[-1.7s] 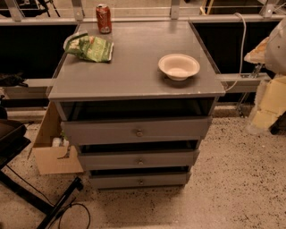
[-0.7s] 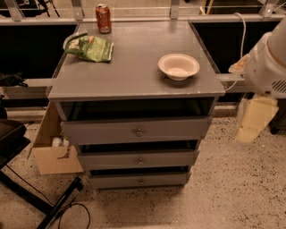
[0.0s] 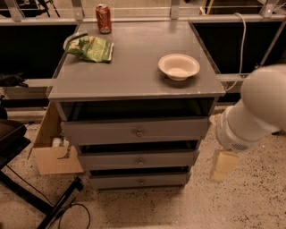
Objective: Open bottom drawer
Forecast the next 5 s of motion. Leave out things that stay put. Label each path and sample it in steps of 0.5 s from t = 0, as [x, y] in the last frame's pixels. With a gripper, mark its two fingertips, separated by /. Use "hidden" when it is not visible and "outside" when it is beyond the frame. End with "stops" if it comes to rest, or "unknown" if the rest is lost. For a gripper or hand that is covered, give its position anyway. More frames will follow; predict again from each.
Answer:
robot gripper with yellow fingers: [210, 119]/[216, 180] [203, 130]/[207, 183] [195, 142]/[199, 190] [186, 153]/[191, 200] [177, 165]/[184, 210] [168, 173]/[177, 214] [167, 175]/[175, 214] [167, 177]/[175, 213] [169, 174]/[176, 209] [169, 171]/[177, 204] [171, 170]/[177, 200]

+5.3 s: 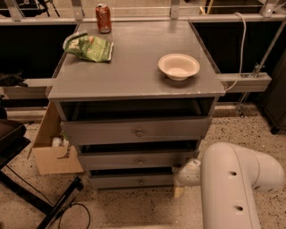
gray wooden drawer: [140, 177] [140, 177] [140, 177] [140, 179] [140, 180] [140, 181] [140, 182] stops
robot gripper with yellow fingers: [173, 169]/[177, 197] [172, 170]/[175, 195] [171, 172]/[173, 193] [174, 173]/[176, 190] [174, 173]/[177, 189] [175, 175]/[178, 188] [177, 176]/[179, 189] [179, 181]/[182, 194] [184, 184]/[185, 200] [190, 192]/[191, 209] [197, 207]/[199, 224]

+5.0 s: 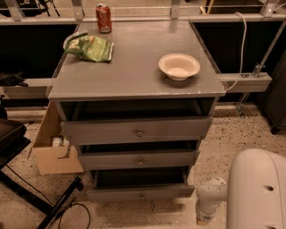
gray wooden drawer: [140, 185] [140, 185] [140, 185] [140, 185] [140, 185] [140, 185] [140, 187] [141, 192] stops
robot gripper with yellow fingers: [197, 207]/[199, 224] [181, 192]/[186, 214] [169, 179]/[180, 215] [167, 178]/[177, 211] [168, 179]/[175, 210] [168, 182]/[175, 210] [170, 186]/[174, 208] [172, 194]/[176, 212] [172, 196]/[176, 212] stops

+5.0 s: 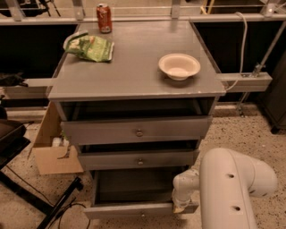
gray wooden drawer: [141, 193] [141, 194] [141, 195] [141, 195] [141, 195] [141, 196] [141, 197] stops
robot gripper with yellow fingers: [173, 197]/[176, 212] [174, 199]/[176, 214] [174, 200]/[177, 215] [174, 200]/[177, 215] [175, 202]/[177, 217] [175, 203]/[178, 218] [176, 204]/[178, 219] [177, 206]/[179, 220] [177, 207]/[180, 221] [178, 208]/[181, 222] [179, 209]/[183, 223]

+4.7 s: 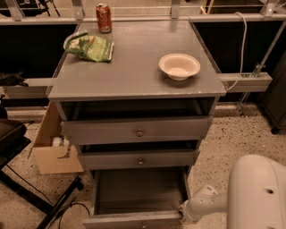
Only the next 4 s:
robot gripper with yellow fingers: [179, 208]/[182, 223] [180, 210]/[183, 224] [181, 211]/[185, 225] [183, 213]/[186, 227] [185, 214]/[189, 227] [185, 214]/[189, 227] [185, 214]/[189, 227] [184, 211]/[191, 227] [183, 205]/[194, 227]

